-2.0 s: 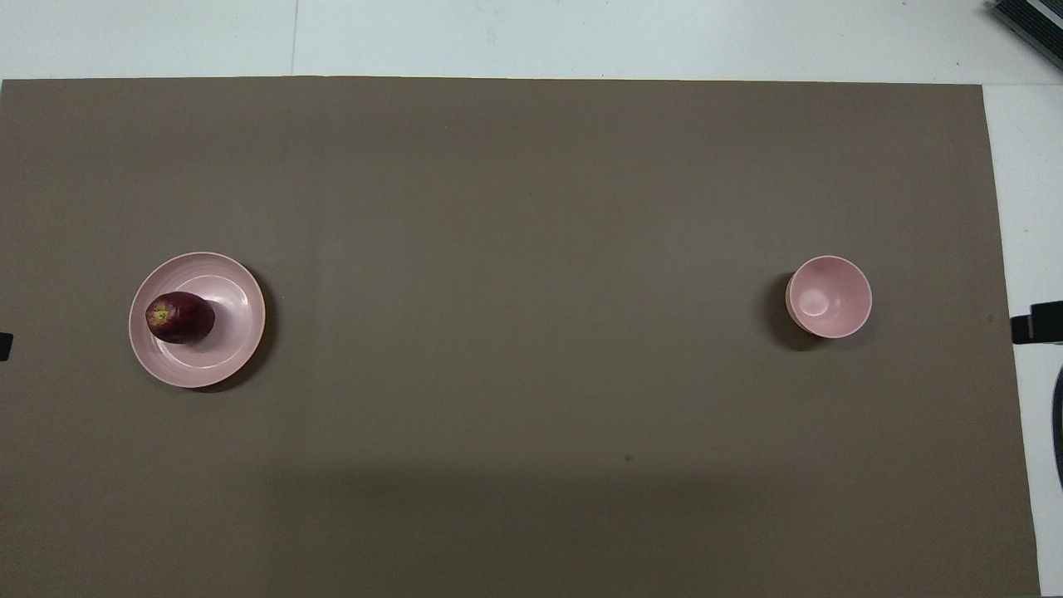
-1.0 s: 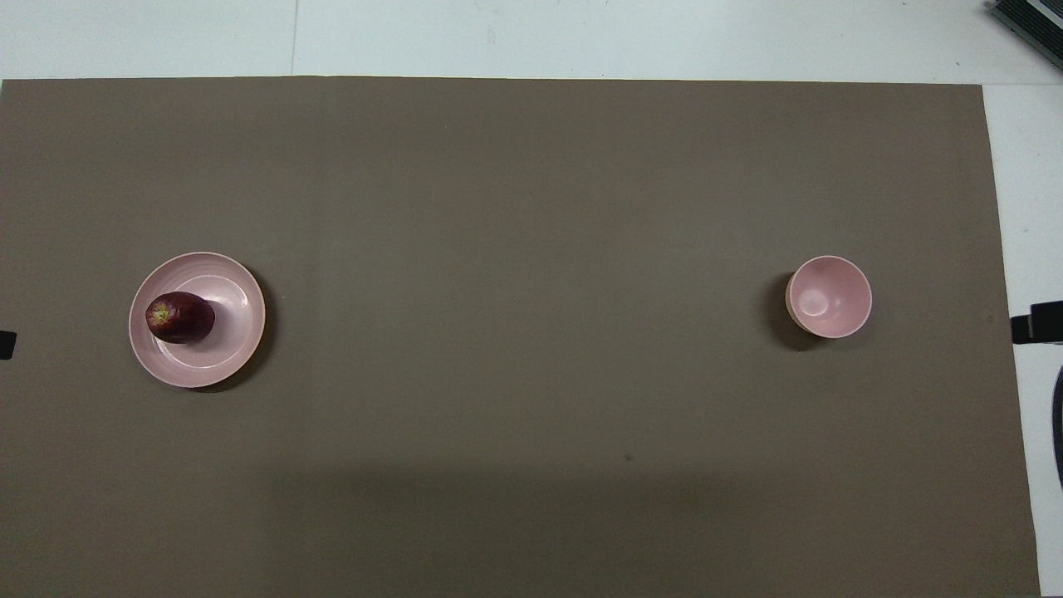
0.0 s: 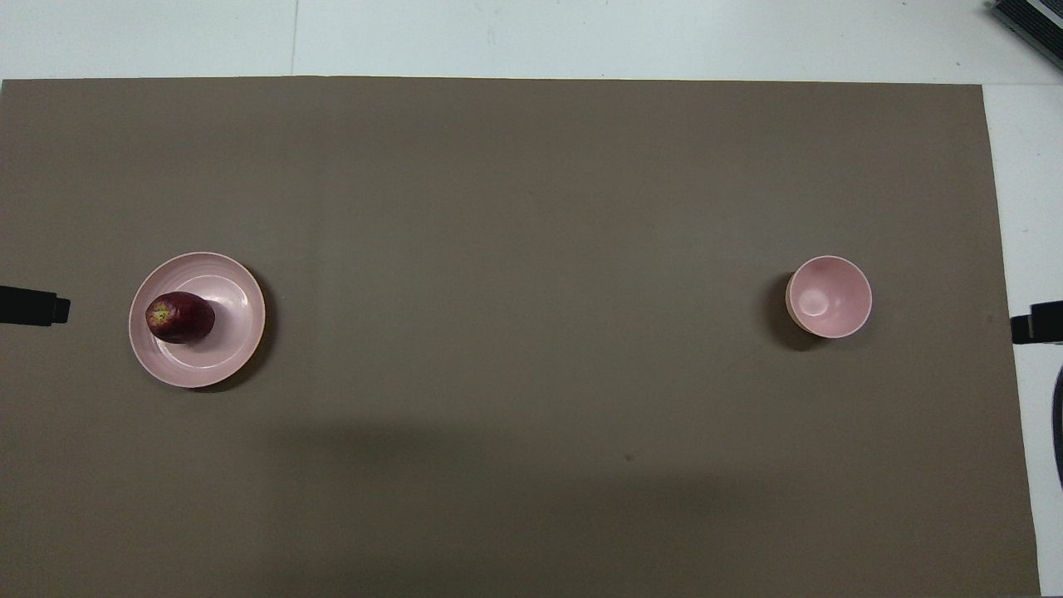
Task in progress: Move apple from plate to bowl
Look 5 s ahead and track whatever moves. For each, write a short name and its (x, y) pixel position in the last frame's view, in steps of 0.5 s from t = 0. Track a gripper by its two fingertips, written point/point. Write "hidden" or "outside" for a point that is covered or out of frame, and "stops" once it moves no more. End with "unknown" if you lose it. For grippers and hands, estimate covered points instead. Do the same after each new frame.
dark red apple: (179, 317) (179, 317) (179, 317) (179, 317) (181, 317) (190, 317) (248, 313) (369, 310) (474, 312) (568, 298) (609, 299)
robot's left gripper: (105, 318)/(18, 310) (152, 313)/(77, 304) (183, 311)/(117, 303) (191, 310)/(130, 304) (188, 312)/(145, 308) (189, 314)/(146, 309) (249, 303)/(210, 303) (379, 295)/(348, 305) (482, 295)/(456, 312) (567, 281)/(539, 303) (605, 281)/(576, 305)
robot's right gripper: outside/(1023, 331) outside/(1024, 331) outside/(1024, 331) outside/(1024, 331) outside/(1024, 331) outside/(1021, 332) (1051, 347)/(954, 353) (904, 376)/(830, 367) (813, 392)/(754, 336) (741, 382)/(699, 299) (699, 360)/(663, 277)

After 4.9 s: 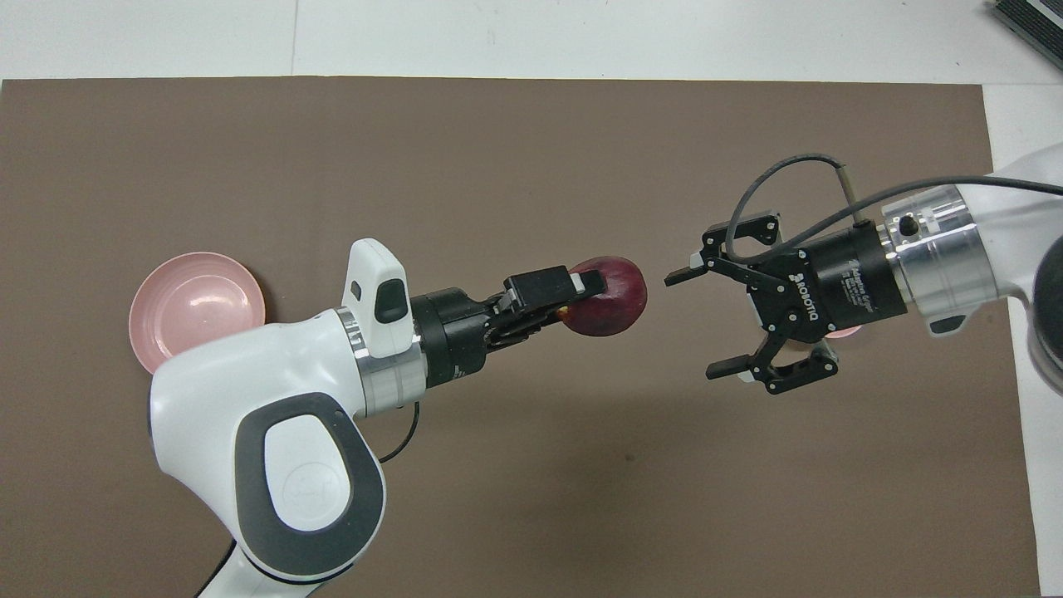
dark red apple: (603, 296) (618, 303) (621, 305) (620, 304) (620, 305) (623, 305) (629, 304) (659, 301) (791, 306) (819, 295) (833, 284)
robot's left gripper: (597, 278)/(569, 302) (615, 287)/(585, 311) (617, 289)/(587, 313) (615, 287)/(586, 311) (615, 287)/(585, 311) (616, 288)/(587, 312) (612, 280)/(572, 315) (583, 260)/(545, 297) (508, 233)/(471, 268) (446, 228)/(401, 254) (346, 271)/(288, 279)
robot's right gripper: (708, 371)/(670, 287) (685, 344)/(650, 262) (657, 327)/(626, 245) (642, 335)/(608, 255) (621, 342)/(590, 277) (623, 343)/(592, 278) (636, 338)/(606, 273) (724, 332)/(685, 282) (811, 318)/(758, 299) (854, 294)/(800, 295) (860, 277)/(811, 281)

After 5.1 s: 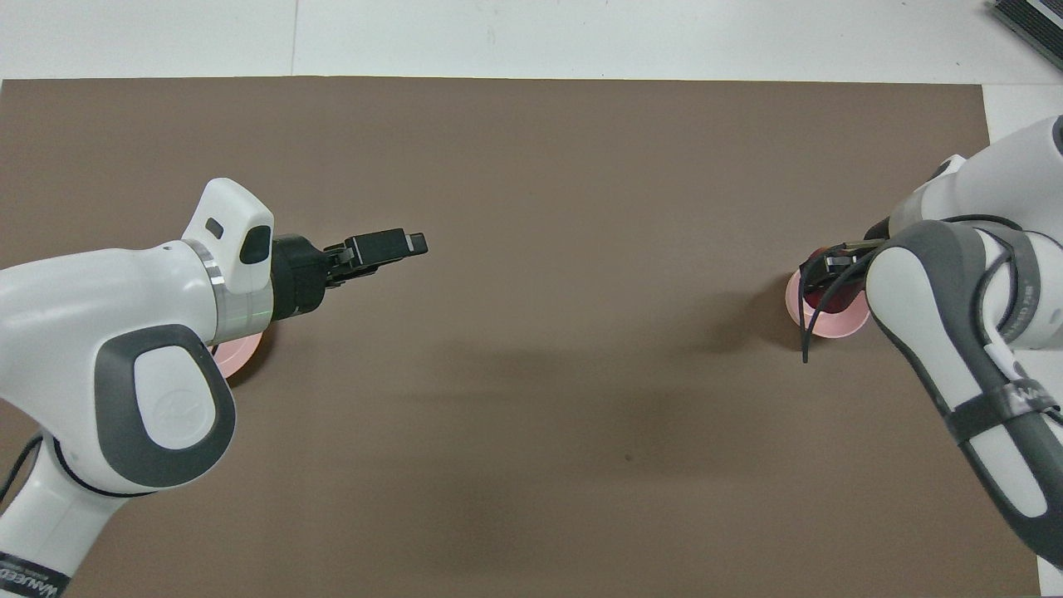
robot's left gripper: (325, 276)/(263, 281) (185, 252)/(107, 252) (93, 266)/outside (68, 303)/outside (46, 304)/outside (21, 304)/outside (24, 305)/outside (29, 307)/outside (40, 303)/outside stops
robot's right gripper: (859, 278)/(811, 282) (853, 284)/(806, 289) (853, 285)/(807, 291) (853, 286)/(807, 292) (846, 290)/(801, 296) (845, 291)/(800, 296) (852, 289)/(797, 296) (870, 273)/(811, 277) (942, 276)/(867, 270) (1031, 297)/(941, 290) outside/(975, 312)

